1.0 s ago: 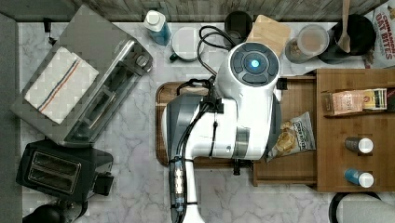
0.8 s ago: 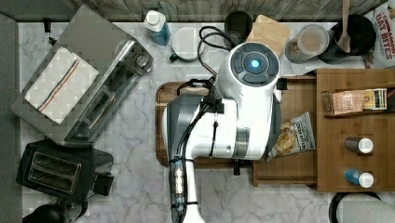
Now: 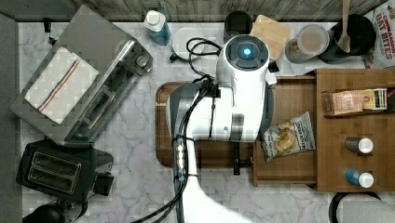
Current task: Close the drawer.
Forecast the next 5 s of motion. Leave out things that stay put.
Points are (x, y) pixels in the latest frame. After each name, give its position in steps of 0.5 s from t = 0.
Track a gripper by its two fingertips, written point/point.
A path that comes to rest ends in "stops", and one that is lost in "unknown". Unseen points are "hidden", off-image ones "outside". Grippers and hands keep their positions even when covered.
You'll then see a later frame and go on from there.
gripper: (229, 106)/(224, 104) (228, 98)/(222, 97) (226, 88)/(220, 88) (227, 83)/(221, 82) (204, 89)/(199, 88) (179, 130)/(175, 130) stops

